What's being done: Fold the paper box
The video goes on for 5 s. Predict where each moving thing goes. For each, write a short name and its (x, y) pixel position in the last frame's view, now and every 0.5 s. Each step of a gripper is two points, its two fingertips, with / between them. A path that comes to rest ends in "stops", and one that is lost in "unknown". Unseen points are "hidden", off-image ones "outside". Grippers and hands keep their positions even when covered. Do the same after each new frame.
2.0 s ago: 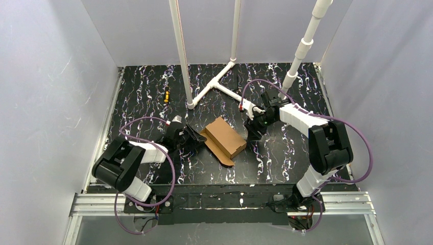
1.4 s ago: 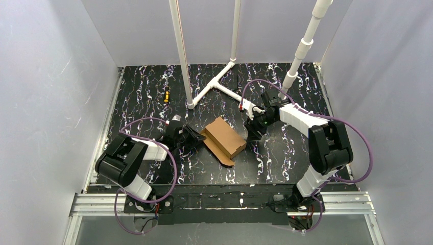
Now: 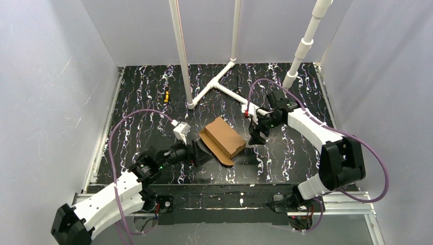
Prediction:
robot's left gripper: (203, 151)/(212, 155) (214, 158)/(223, 174) (222, 158)/(227, 173) (227, 159)/(230, 169) (230, 161)/(231, 167) (231, 162)/(232, 164) (231, 162)/(232, 163) (229, 159)/(231, 163) (226, 159)/(229, 165) (228, 159)/(229, 162) (228, 159)/(229, 160)
robot's right gripper: (249, 144)/(249, 130) (254, 159)/(249, 140) stops

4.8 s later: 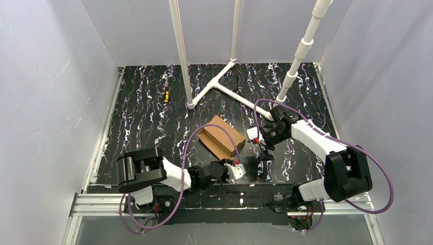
robot's left gripper: (228, 159)/(229, 160) (226, 159)/(228, 162) (213, 148)/(227, 164) (206, 153)/(218, 170) (220, 151)/(228, 166) (225, 153)/(231, 166) (225, 154)/(230, 164) (228, 156)/(229, 159) (225, 158)/(226, 159) stops
robot's right gripper: (255, 161)/(248, 142) (254, 162)/(248, 144) (250, 155)/(248, 138) (250, 154)/(248, 138) (250, 155)/(248, 138) (250, 155)/(248, 138) (250, 155)/(248, 138) (250, 155)/(248, 139) (249, 155)/(248, 139) (240, 147)/(242, 134) (237, 144)/(240, 133)

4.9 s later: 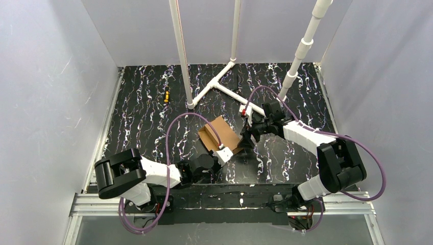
robot's left gripper: (224, 159)/(224, 159) (224, 159)/(224, 159) (223, 159)/(223, 160) (223, 159)/(224, 159) (224, 158)/(224, 159) (225, 157)/(226, 157) (225, 154)/(227, 157) (205, 141)/(217, 145) (192, 152)/(194, 151) (200, 154)/(200, 154) (209, 149)/(209, 148)

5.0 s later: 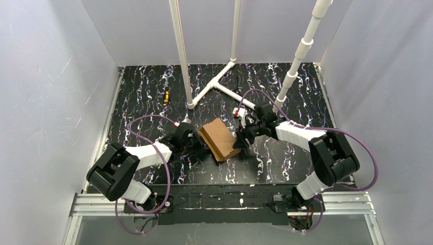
robot's left gripper: (210, 147)/(211, 147) (209, 149)/(210, 148) (194, 147)/(196, 146) (204, 135)/(206, 134) (201, 138)/(203, 136) (201, 153)/(203, 152) (216, 159)/(217, 158) (222, 156)/(222, 156) (203, 150)/(203, 150) (196, 138)/(197, 137) (202, 131)/(203, 131)

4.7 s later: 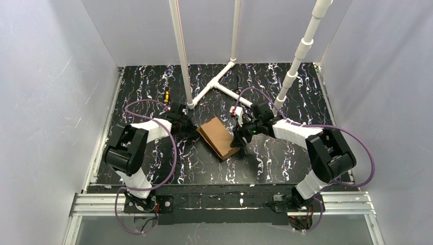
robot's left gripper: (200, 133)/(200, 133) (202, 131)/(203, 131) (197, 139)/(198, 138) (196, 135)/(197, 135) (200, 131)/(200, 130) (200, 130)/(201, 129) (201, 133)/(202, 132) (201, 139)/(201, 139) (194, 141)/(195, 140) (207, 161)/(208, 161) (222, 165)/(223, 164)
robot's right gripper: (230, 146)/(233, 138) (230, 145)/(233, 138) (231, 141)/(237, 128) (219, 126)/(228, 116) (213, 124)/(222, 119) (214, 123)/(218, 121) (212, 126)/(217, 123) (207, 133)/(214, 124) (219, 136)/(220, 120) (239, 136)/(241, 127) (250, 132)/(250, 132)

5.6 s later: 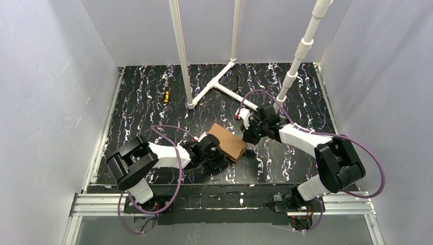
brown cardboard box: (226, 143) (225, 142) (223, 141) (223, 141) (214, 142) (213, 143) (214, 142) (215, 145) stops
robot's left gripper: (230, 161)/(230, 161) (223, 159)/(224, 159) (194, 152)/(194, 152) (197, 142)/(197, 141) (201, 129)/(201, 128) (195, 130)/(196, 130) (200, 127)/(201, 127) (195, 131)/(196, 131) (195, 155)/(195, 154) (211, 163)/(211, 162) (211, 160)/(211, 160)
robot's right gripper: (242, 140)/(242, 140) (239, 141)/(240, 140) (241, 138)/(243, 137) (229, 122)/(231, 120) (223, 132)/(224, 130) (228, 129)/(230, 126) (221, 127)/(223, 124) (221, 129)/(226, 124) (235, 141)/(238, 132) (235, 151)/(237, 145) (236, 148)/(239, 140)

